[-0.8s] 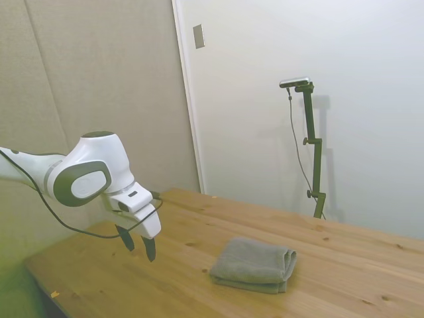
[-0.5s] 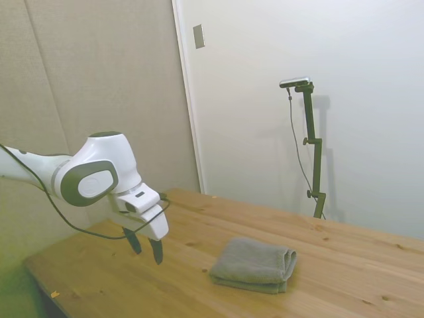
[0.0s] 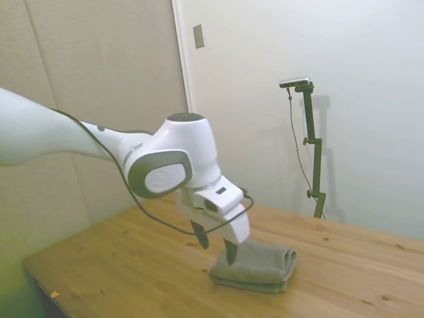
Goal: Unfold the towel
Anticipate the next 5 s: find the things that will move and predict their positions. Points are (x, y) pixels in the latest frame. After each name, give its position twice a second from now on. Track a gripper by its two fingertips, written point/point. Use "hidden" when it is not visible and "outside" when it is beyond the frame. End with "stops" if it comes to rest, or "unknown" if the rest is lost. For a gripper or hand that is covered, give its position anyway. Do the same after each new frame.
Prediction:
gray towel: (253, 265) (253, 265) (253, 265) (253, 265) (252, 265) (252, 266) (251, 264) (249, 262) (236, 258) (227, 257) (223, 259)
robot gripper: (205, 249)/(230, 266) (227, 254)/(252, 275) (248, 259)/(275, 284) (266, 263)/(292, 290) (265, 264)/(286, 284) (265, 266)/(280, 277) (253, 255)/(265, 260) (235, 235)/(244, 236) (202, 223)/(211, 223) (175, 225)/(183, 224) (165, 230)/(177, 231)

